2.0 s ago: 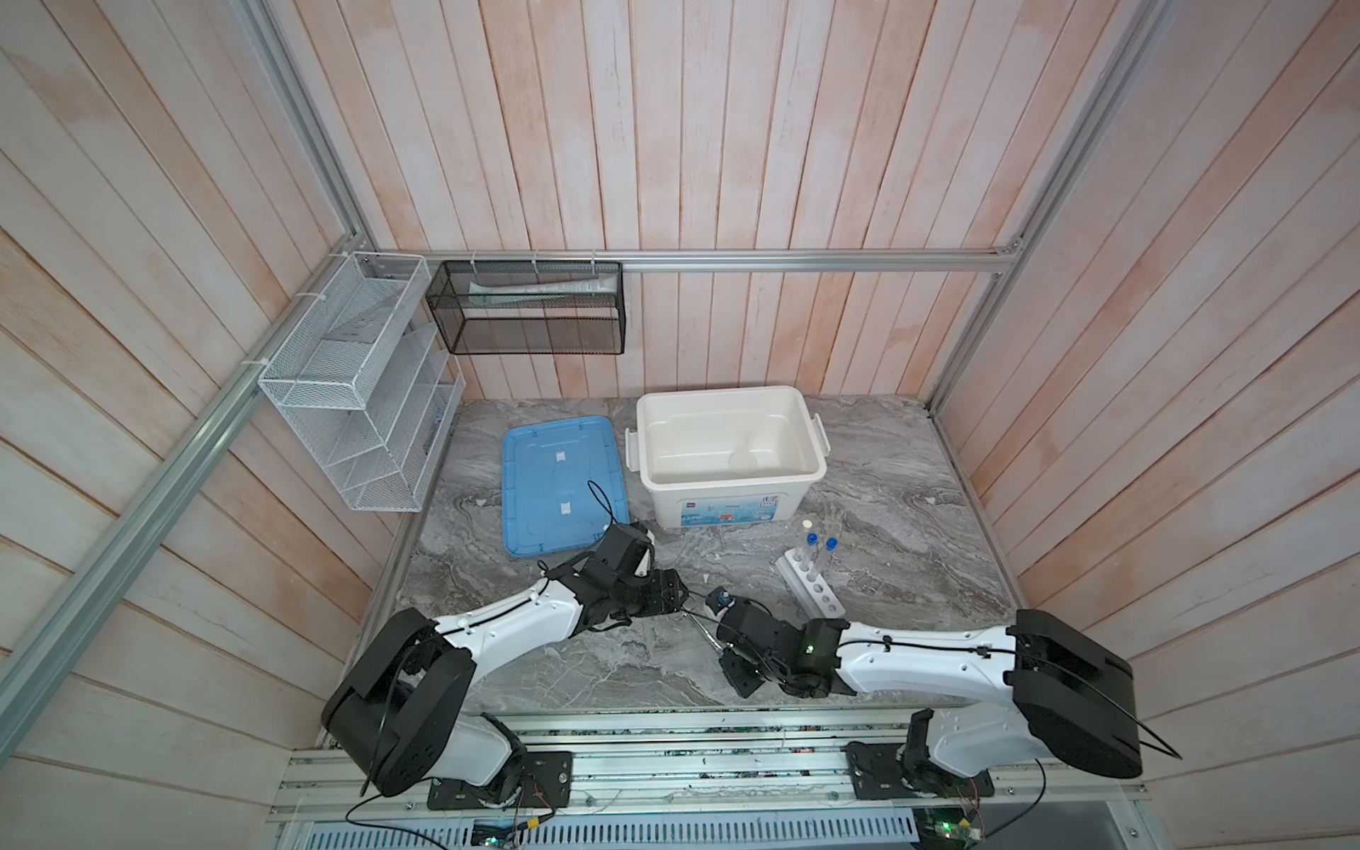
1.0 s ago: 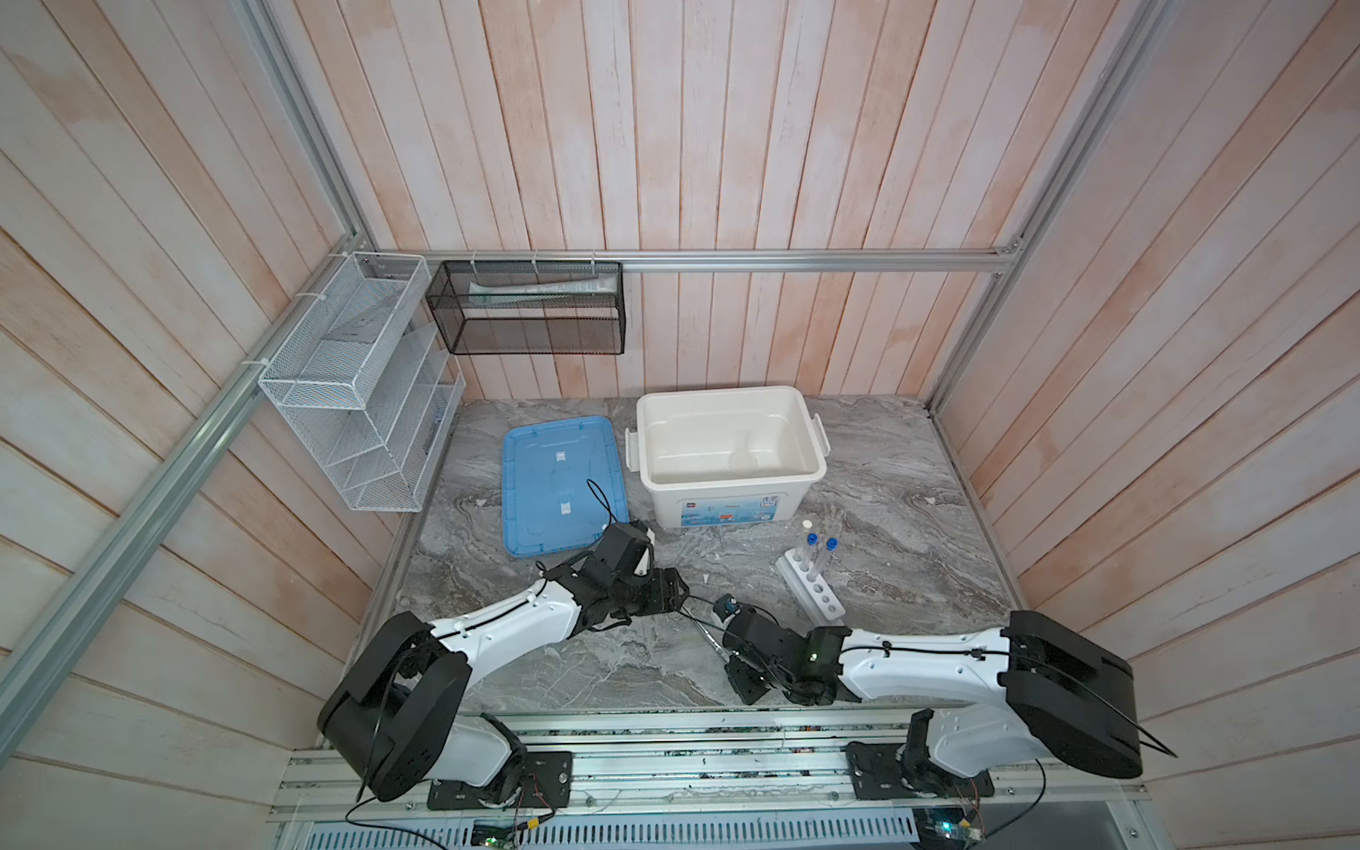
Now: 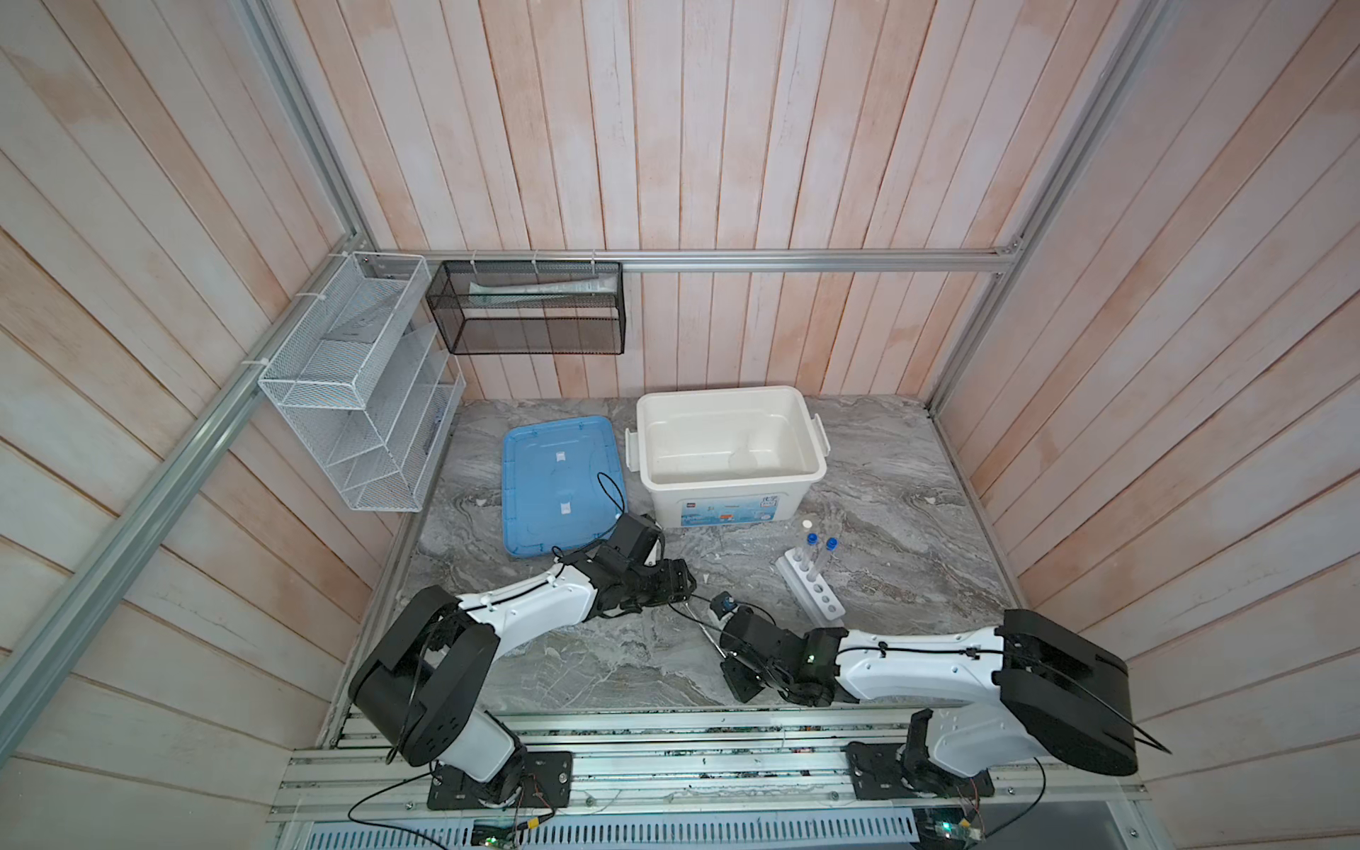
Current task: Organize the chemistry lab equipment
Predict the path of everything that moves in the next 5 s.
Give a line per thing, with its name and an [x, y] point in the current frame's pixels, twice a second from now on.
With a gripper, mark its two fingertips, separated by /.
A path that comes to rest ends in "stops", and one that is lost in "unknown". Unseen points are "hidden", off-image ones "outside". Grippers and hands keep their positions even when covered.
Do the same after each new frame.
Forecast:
left gripper: [691, 597]/[697, 582] [691, 597]/[697, 584] [688, 597]/[695, 584] [683, 597]/[690, 586] [682, 597]/[688, 586] [682, 597]/[688, 586] [679, 598]/[686, 587] [676, 603]/[685, 592] [669, 610]/[677, 600] [657, 614]/[664, 603] [656, 614]/[664, 603]

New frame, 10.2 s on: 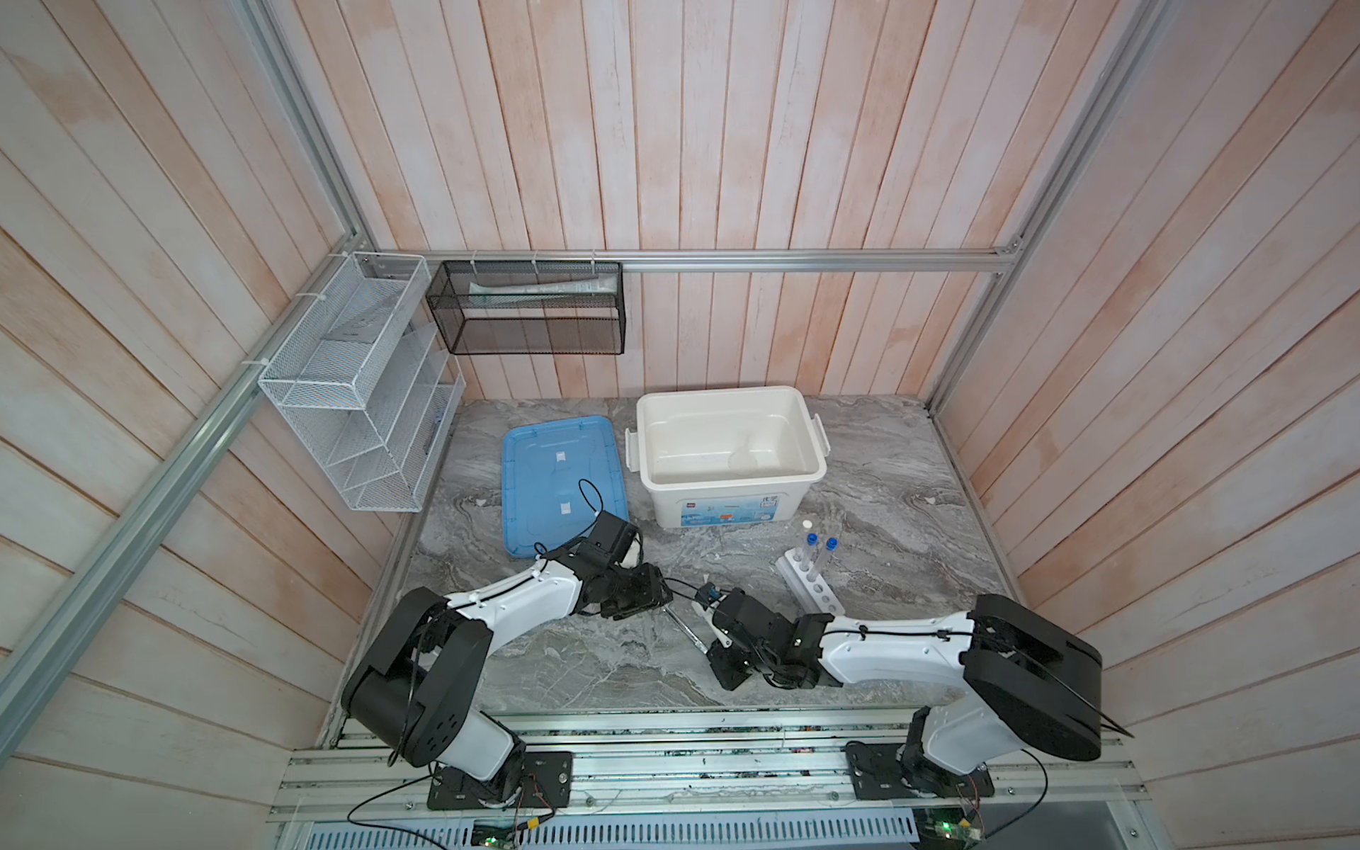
thin metal tweezers: [688, 633] [693, 633] [704, 629] [717, 616] [720, 612] [721, 615] [725, 615] [731, 616] [732, 616] [722, 616] [719, 623]
left gripper: [667, 606]/[674, 597] [662, 604]/[668, 596] [661, 600]/[667, 591] [665, 594]/[671, 586] [667, 587]/[674, 579] stops
right gripper: [706, 654]/[712, 648] [710, 655]/[716, 648] [716, 653]/[722, 647] [716, 636]/[723, 631] [713, 610]/[723, 606] [711, 595]/[721, 593] [713, 597]/[724, 594] [717, 600]/[726, 596] [717, 605]/[726, 601] [711, 613]/[720, 607] [710, 621]/[719, 615]

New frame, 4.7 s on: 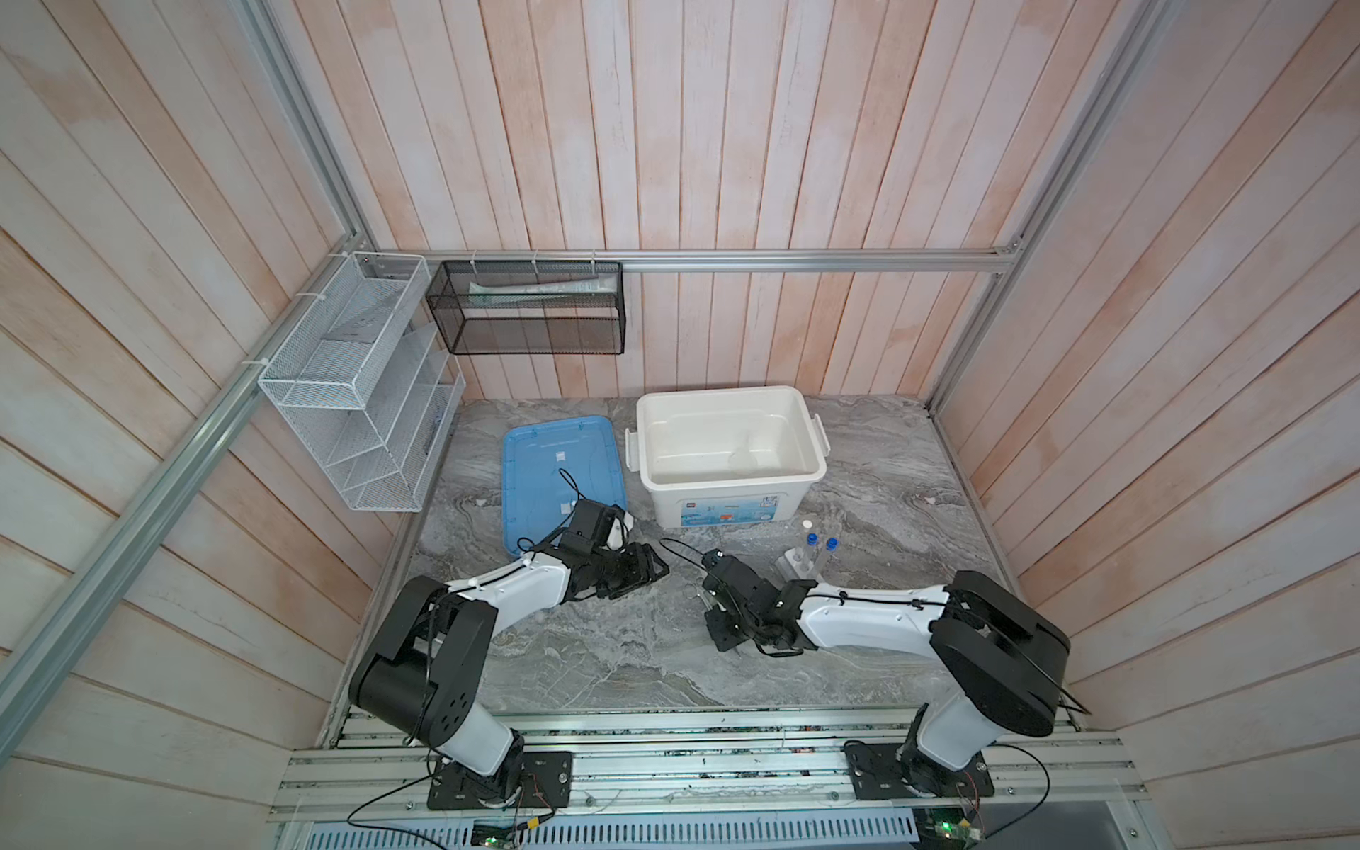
left gripper: [663, 576]/[669, 567] [674, 586]/[678, 578] [675, 585]/[679, 576] [676, 584]/[680, 576] stops
right gripper: [708, 616]/[716, 610] [712, 625]/[720, 618] [712, 631]/[720, 625] [708, 635]/[716, 628] [706, 640]/[714, 633] [705, 642]/[714, 635] [704, 641]/[713, 635] [714, 638]/[723, 631] stops

